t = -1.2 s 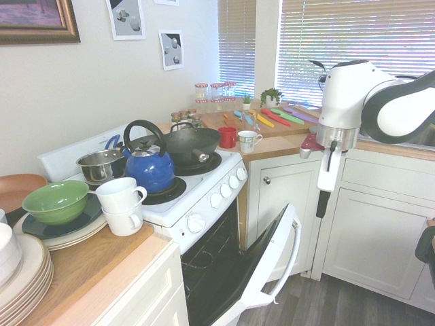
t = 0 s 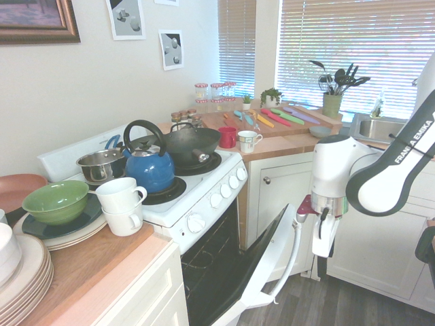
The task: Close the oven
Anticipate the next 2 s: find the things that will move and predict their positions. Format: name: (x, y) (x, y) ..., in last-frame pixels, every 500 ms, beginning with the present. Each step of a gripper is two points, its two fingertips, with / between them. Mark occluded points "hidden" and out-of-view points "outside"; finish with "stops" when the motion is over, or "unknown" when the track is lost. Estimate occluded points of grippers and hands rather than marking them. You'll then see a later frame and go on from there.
white oven door: (250, 278) (250, 278) (250, 278) (250, 278) (232, 280)
robot gripper: (322, 277)/(330, 257) (297, 280)/(307, 260) (278, 276)/(288, 257) (274, 278)/(284, 259) (242, 274)/(255, 254)

